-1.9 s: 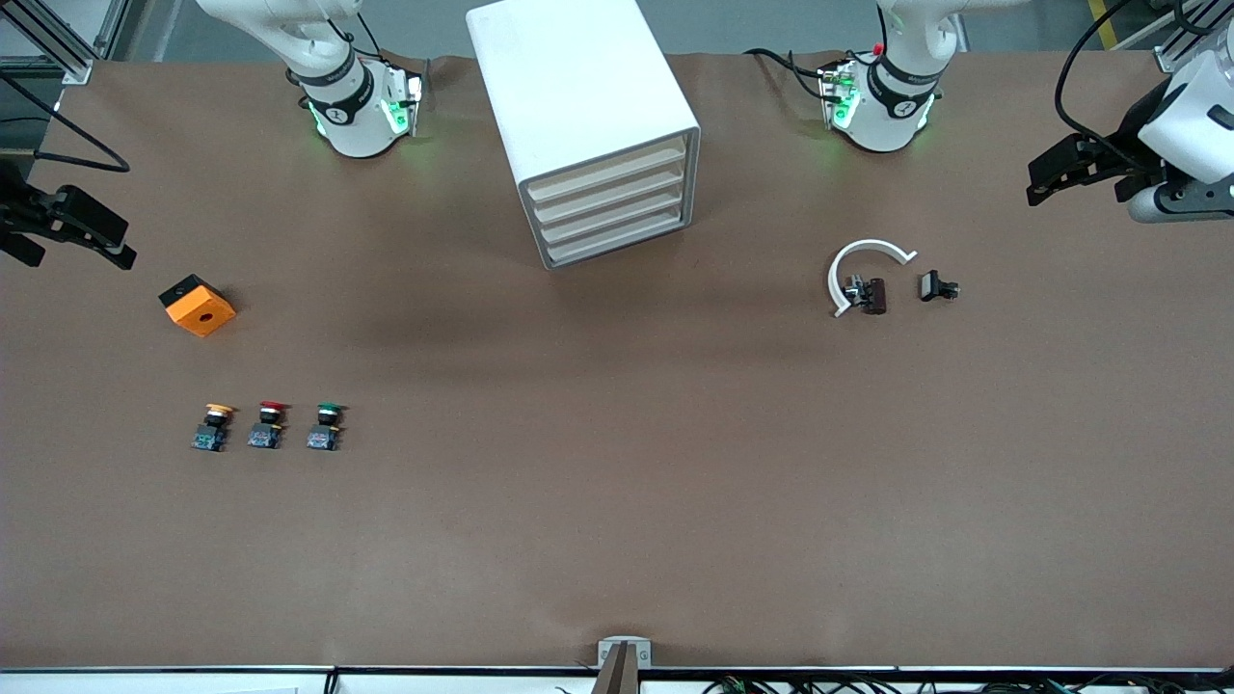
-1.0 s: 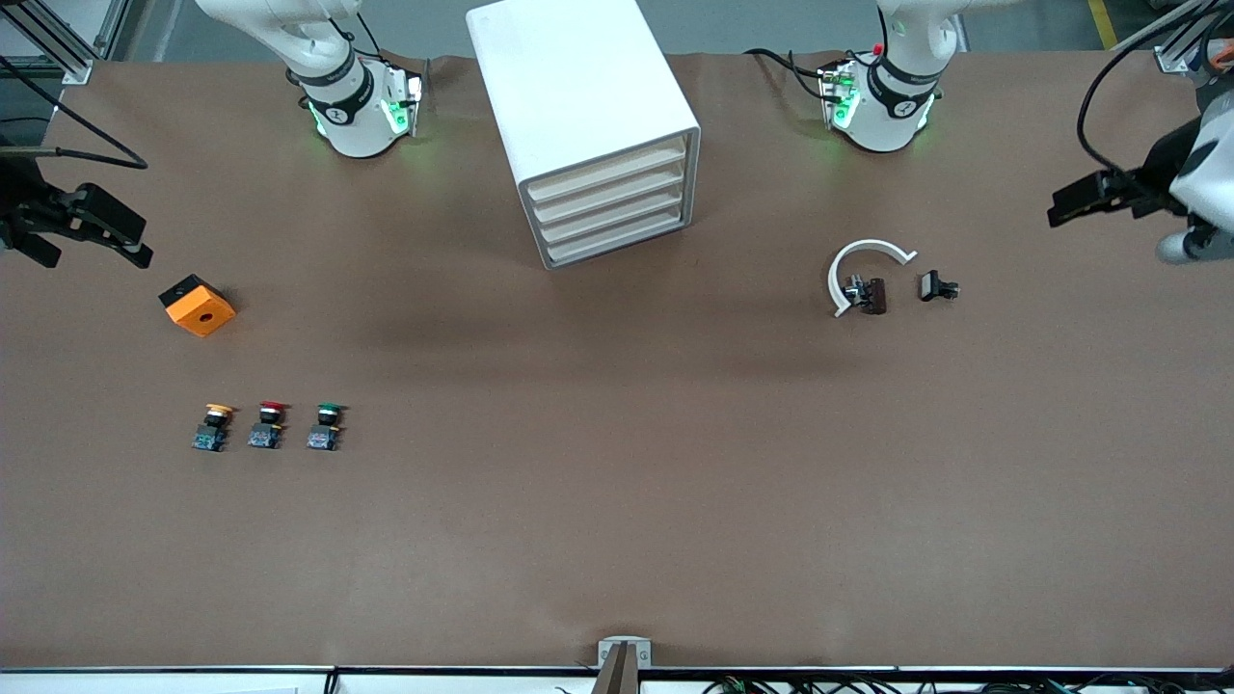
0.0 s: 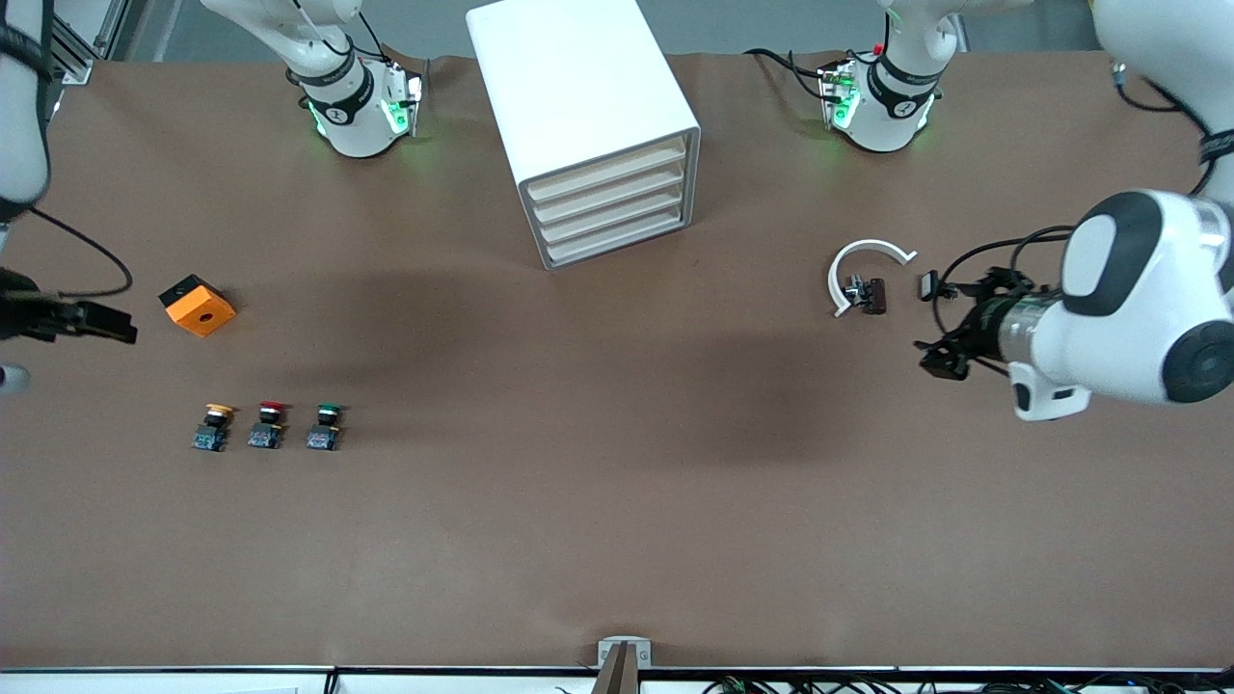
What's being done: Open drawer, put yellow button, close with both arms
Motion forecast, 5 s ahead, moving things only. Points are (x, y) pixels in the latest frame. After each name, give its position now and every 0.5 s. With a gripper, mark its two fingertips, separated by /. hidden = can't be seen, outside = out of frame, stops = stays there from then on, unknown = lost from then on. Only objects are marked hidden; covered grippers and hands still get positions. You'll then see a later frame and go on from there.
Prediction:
yellow push button: (214, 426) (214, 426) (214, 426) (214, 426) (212, 425) (203, 421) (195, 408) (214, 349) (291, 288) (390, 247) (509, 217)
white cabinet drawer: (588, 104) (588, 104) (588, 104) (588, 104) (588, 104) (588, 104) (588, 104) (588, 104) (588, 104) (588, 104) (599, 135)
robot's left gripper: (918, 344)/(956, 291) (843, 331)/(867, 276) (830, 315)/(842, 266) (795, 286)/(806, 242) (729, 252)/(734, 211) (674, 231)/(675, 194) (645, 218)/(642, 186) (623, 199)/(621, 176) (611, 188)/(608, 167) (603, 176)/(602, 170) (618, 203)/(617, 197)
robot's right gripper: (56, 334)/(131, 336) (127, 406)/(188, 404) (155, 431)/(211, 429) (173, 429)/(227, 426) (196, 427)/(230, 424) (196, 437)/(219, 435) (183, 409)/(208, 407) (197, 341)/(224, 345) (267, 275)/(294, 284) (379, 237)/(403, 251) (496, 210)/(517, 227)

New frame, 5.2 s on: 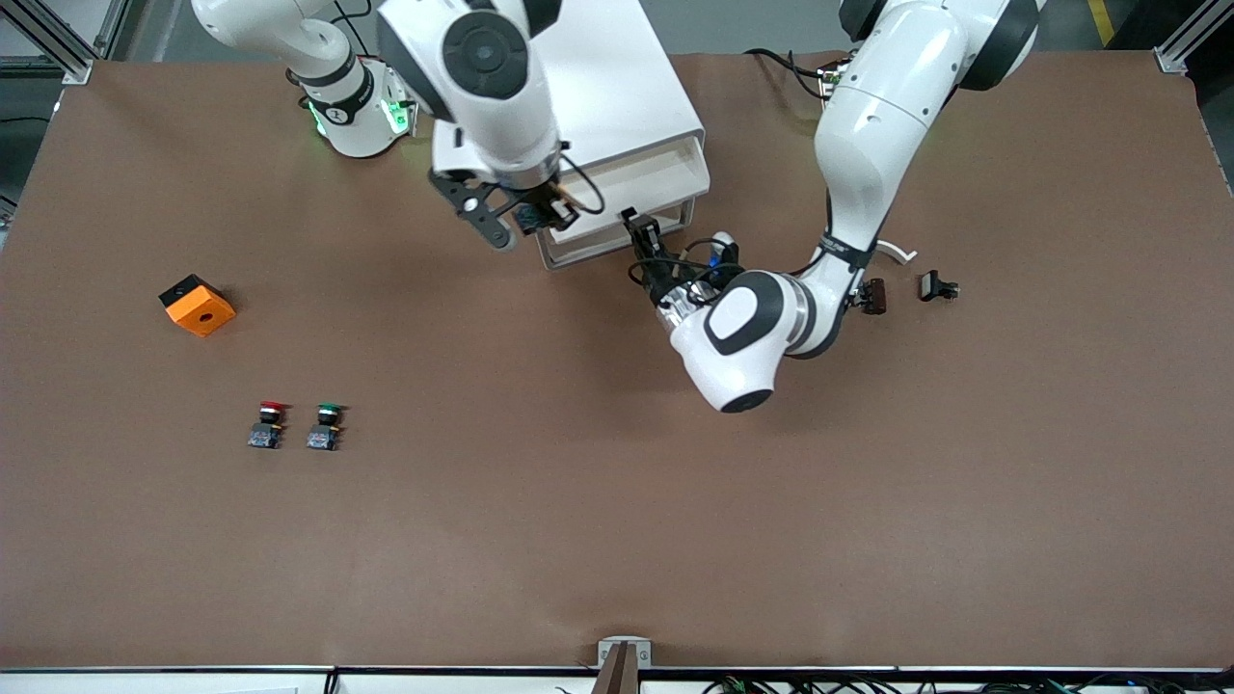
yellow push button: (546, 208) (606, 217) (629, 221) (632, 220) (632, 222) (632, 222) (632, 222) (632, 222) hidden hidden hidden
robot's left gripper: (625, 216)/(624, 210) (639, 242)/(637, 237) (638, 245)/(636, 235) (659, 283)/(652, 247) (719, 330)/(714, 290) (714, 300)/(716, 274) (698, 316)/(698, 316) (667, 312)/(668, 312) (632, 280)/(647, 266) (593, 259)/(642, 234) (575, 233)/(627, 215)
robot's right gripper: (533, 201)/(552, 220) (600, 207)/(614, 227) (621, 212)/(635, 231) (624, 208)/(640, 230) (622, 191)/(655, 235) (580, 160)/(617, 211) (440, 141)/(498, 182) (267, 177)/(338, 196) (144, 224)/(220, 227) (103, 248)/(179, 246) (94, 253)/(173, 247)

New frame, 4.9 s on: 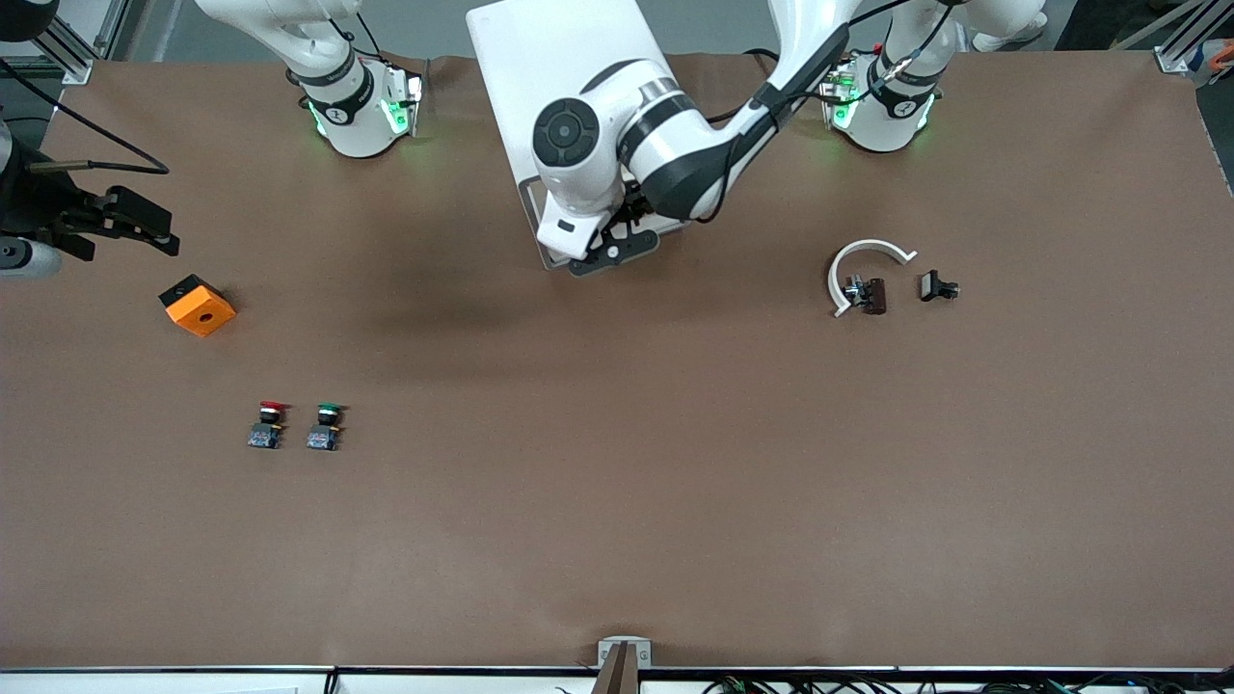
white cabinet drawer: (598, 135) (589, 107) stops
robot's left gripper: (579, 239)/(631, 220) (565, 216)/(617, 200) (557, 203)/(609, 186) (561, 210)/(612, 190) (631, 298)/(682, 273) (760, 382)/(811, 345) (883, 411)/(940, 373) (925, 370)/(994, 341) (1079, 335)/(1156, 308) (1084, 270)/(1164, 252) (1052, 249)/(1133, 240)
robot's right gripper: (96, 252)/(174, 248) (86, 251)/(167, 243) (69, 249)/(150, 243) (66, 249)/(148, 243) (89, 250)/(171, 240) (91, 241)/(172, 232) (101, 248)/(180, 239) (77, 249)/(160, 241) (64, 250)/(146, 244) (53, 249)/(136, 244) (53, 249)/(136, 244)

